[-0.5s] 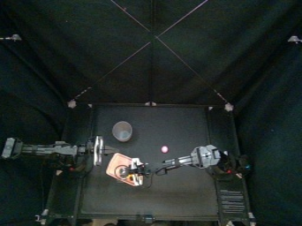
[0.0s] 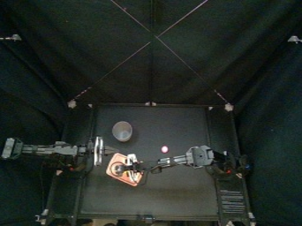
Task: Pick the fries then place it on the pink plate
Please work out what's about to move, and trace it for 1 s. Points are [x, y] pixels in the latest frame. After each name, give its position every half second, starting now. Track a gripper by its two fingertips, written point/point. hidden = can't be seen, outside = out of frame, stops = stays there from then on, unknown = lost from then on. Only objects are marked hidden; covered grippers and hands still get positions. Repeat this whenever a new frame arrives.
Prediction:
right gripper: [123, 167]/[124, 175] [129, 166]/[130, 177] [147, 161]/[148, 173]

